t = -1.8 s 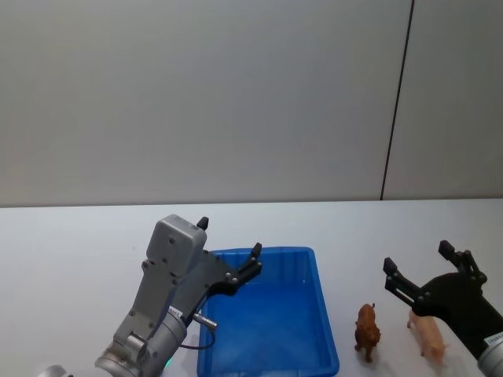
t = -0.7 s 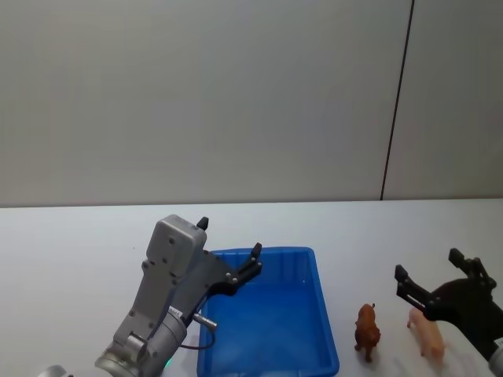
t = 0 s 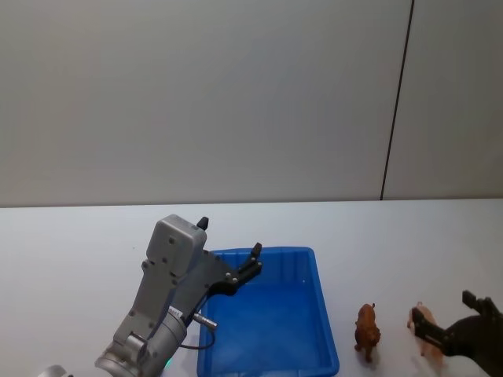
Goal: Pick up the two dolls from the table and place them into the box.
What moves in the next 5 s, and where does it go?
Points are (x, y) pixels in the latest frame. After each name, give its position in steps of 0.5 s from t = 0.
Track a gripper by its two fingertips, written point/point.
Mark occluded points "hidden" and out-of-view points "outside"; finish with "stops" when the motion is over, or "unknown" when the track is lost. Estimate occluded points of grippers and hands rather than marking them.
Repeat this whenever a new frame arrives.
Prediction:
pink toy pig: (427, 332) (427, 332) (427, 331) (423, 312) (380, 279) (328, 245) (257, 303) (241, 320) stops
right gripper: (415, 311)/(467, 295) (408, 333)/(456, 318) (413, 339)/(445, 330) (415, 322)/(440, 315) (374, 291)/(397, 282) (324, 257)/(345, 246) (283, 262)/(315, 243) (287, 268)/(329, 243) (310, 286)/(354, 262) (336, 308)/(381, 287) (348, 325)/(390, 307)

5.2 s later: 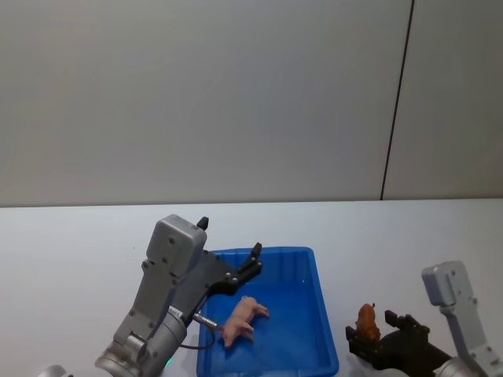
brown toy lion: (367, 331) (371, 324) (363, 292) (329, 285) (282, 333) (263, 354) stops
left gripper: (205, 219)/(259, 245) (205, 219)/(259, 245) (205, 219)/(259, 245) (205, 219)/(259, 245) (205, 219)/(259, 245) (205, 219)/(259, 245) (202, 221)/(255, 247) (179, 239)/(234, 262) (141, 283)/(197, 301) (123, 323)/(180, 338) (124, 340)/(178, 354)
right gripper: (350, 330)/(389, 314) (359, 331)/(382, 320) (352, 299)/(376, 289) (321, 271)/(347, 257) (287, 273)/(321, 253) (294, 281)/(336, 256) (322, 282)/(364, 259) (337, 284)/(379, 261) (341, 285)/(383, 262) stops

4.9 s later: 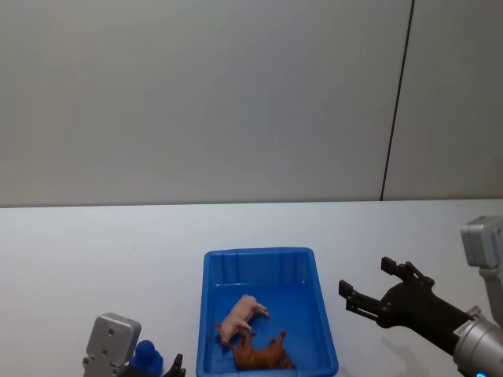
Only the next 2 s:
blue toy duck: (146, 361) (146, 350) (145, 340) (197, 294) (239, 310)
left gripper: (123, 342)/(180, 356) (128, 334)/(172, 346) (133, 327)/(163, 335) (186, 280)/(218, 292) (227, 246)/(270, 268)

